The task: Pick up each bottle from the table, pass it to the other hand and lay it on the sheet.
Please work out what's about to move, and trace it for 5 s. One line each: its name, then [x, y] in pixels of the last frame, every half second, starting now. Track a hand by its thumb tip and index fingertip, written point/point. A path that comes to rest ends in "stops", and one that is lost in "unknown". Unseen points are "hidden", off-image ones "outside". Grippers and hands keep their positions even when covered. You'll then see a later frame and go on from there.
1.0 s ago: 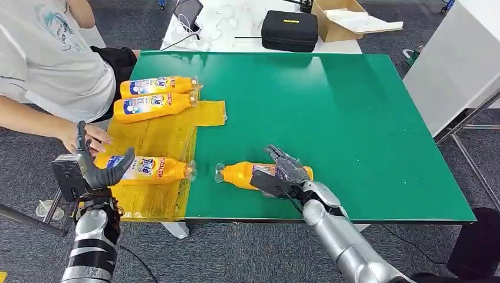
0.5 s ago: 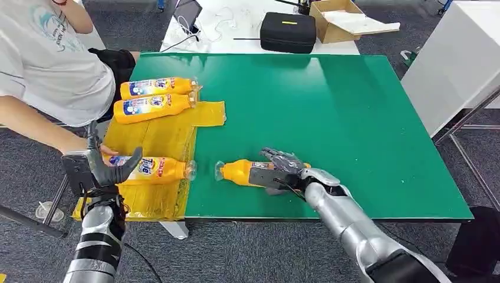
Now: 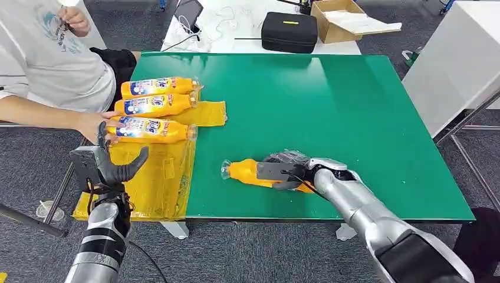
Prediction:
orange detergent bottle: [270, 176] [257, 158] [284, 131] [259, 142] [222, 162] [199, 174] [198, 176] [197, 178] [171, 159] [143, 137] [131, 138]
left robot hand: [145, 149]/[103, 123] [147, 155]/[105, 130] [167, 158]/[143, 130] [185, 169]/[170, 135] [202, 182]/[196, 142] [212, 188]/[210, 148] [210, 186]/[206, 153] [209, 184]/[203, 157] [181, 154]/[168, 132] [149, 139]/[144, 114] [132, 152]/[148, 120]
right robot hand: [273, 186]/[266, 159] [264, 178]/[263, 148] [283, 156]/[300, 125] [261, 169]/[277, 135] [230, 190]/[239, 153] [210, 203]/[217, 162] [206, 206]/[218, 160] [203, 208]/[219, 157] [215, 186]/[228, 140] [242, 172]/[244, 131] [266, 170]/[269, 122]
human hand on the left: [120, 113]/[124, 125] [112, 93]/[116, 102] [114, 57]/[122, 68] [118, 57]/[126, 66] [122, 67]/[129, 72] [125, 73]/[130, 76] [124, 72]/[130, 75] [123, 72]/[130, 75] [123, 72]/[130, 75] [136, 49]/[142, 47] [161, 17]/[165, 10]
human hand on the right: [64, 10]/[59, 15] [121, 53]/[128, 55] [122, 59]/[129, 62] stops

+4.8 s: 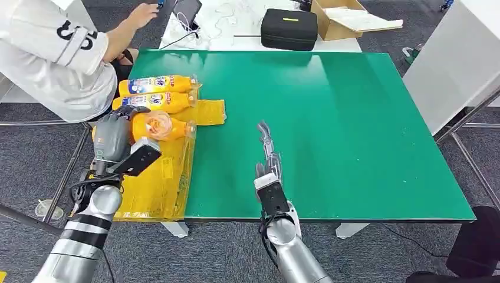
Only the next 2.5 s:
orange detergent bottle: [136, 129] [124, 151] [128, 161] [136, 169] [137, 170] [143, 172]
left robot hand: [131, 144]/[148, 110] [134, 163]/[148, 135] [141, 173]/[156, 148] [148, 181]/[165, 158] [150, 181]/[168, 159] [153, 186]/[184, 158]
right robot hand: [259, 164]/[259, 125] [276, 179]/[285, 119] [279, 180]/[288, 118] [278, 178]/[287, 118] [274, 178]/[280, 120] [270, 177]/[274, 120]
human hand on the left: [155, 15]/[159, 6] [169, 21]/[174, 16] [176, 21]/[182, 13] [181, 18]/[187, 8] [188, 20]/[195, 9] [184, 22]/[189, 13]

